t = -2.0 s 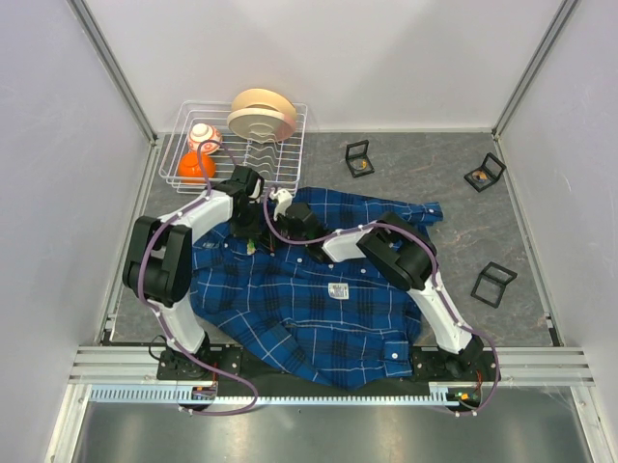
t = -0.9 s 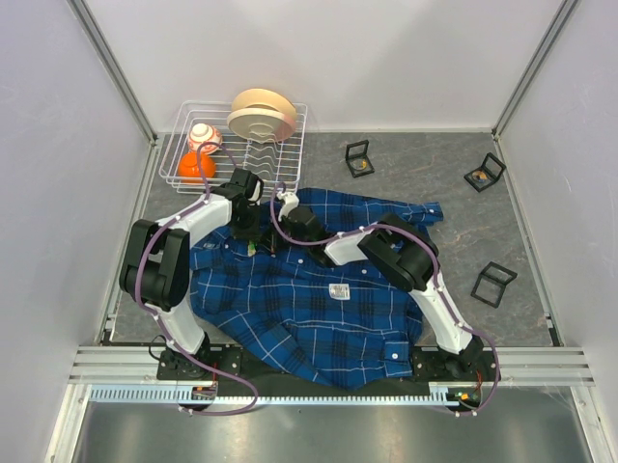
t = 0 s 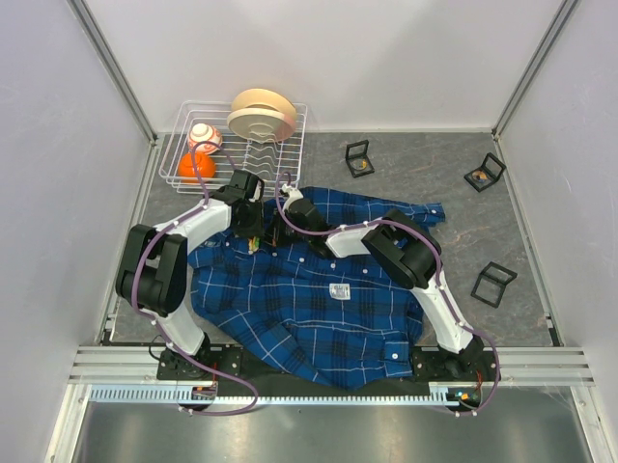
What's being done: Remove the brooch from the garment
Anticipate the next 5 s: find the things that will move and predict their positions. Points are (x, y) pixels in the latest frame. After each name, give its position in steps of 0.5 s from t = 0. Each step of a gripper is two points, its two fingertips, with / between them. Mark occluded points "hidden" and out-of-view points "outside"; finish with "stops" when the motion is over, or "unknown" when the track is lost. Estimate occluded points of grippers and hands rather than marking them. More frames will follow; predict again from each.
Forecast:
right gripper: (263, 239)/(274, 246) (262, 238)/(273, 245) (261, 237)/(272, 243) (260, 237)/(271, 244) (257, 238)/(268, 247) (256, 242)/(267, 252) (259, 244)/(269, 254) (256, 243)/(267, 253) (254, 242)/(265, 252) (263, 235)/(277, 243) (271, 227)/(290, 233)

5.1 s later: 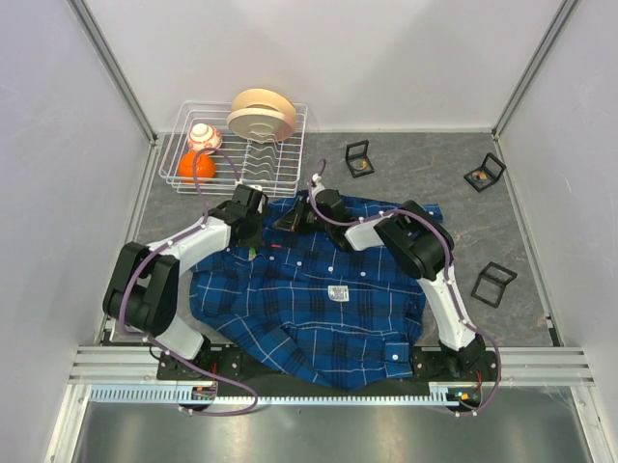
right gripper: (273, 226)/(293, 231) (264, 232)/(286, 239) (263, 236)/(283, 242) (262, 238)/(280, 244) (262, 238)/(280, 244) (263, 238)/(280, 244) (263, 238)/(280, 244) (263, 240)/(279, 245) (262, 242)/(277, 248) (260, 240)/(274, 247) (260, 237)/(273, 243)

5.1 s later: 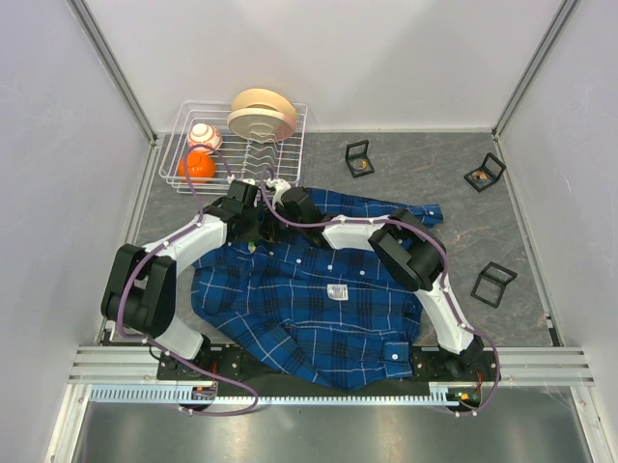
right gripper: (260, 236)/(272, 242) (259, 239)/(270, 247) (259, 242)/(270, 252) (259, 248)/(270, 258) (261, 253)/(271, 265) (258, 235)/(270, 248) (256, 228)/(269, 241) (255, 233)/(267, 245) (254, 240)/(264, 250) (256, 243)/(267, 256) (260, 243)/(271, 258)

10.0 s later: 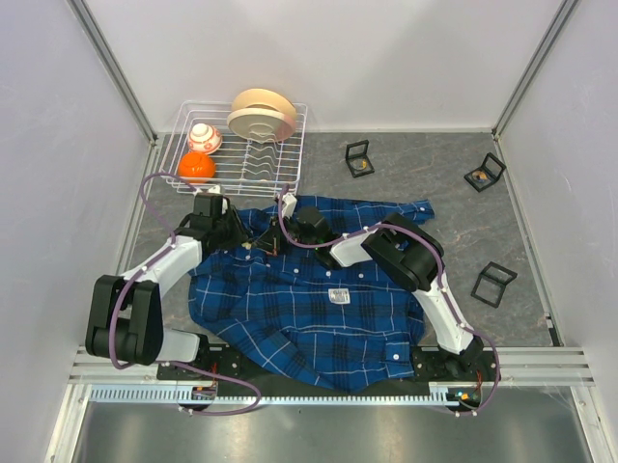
right gripper: (253, 243)/(275, 255) (254, 243)/(275, 253) (255, 233)/(274, 242) (251, 233)/(269, 243) (252, 233)/(269, 244) (258, 235)/(270, 247) (261, 242)/(272, 255) (259, 244)/(271, 256) (258, 245)/(270, 256) (259, 242)/(271, 253) (261, 237)/(273, 248)

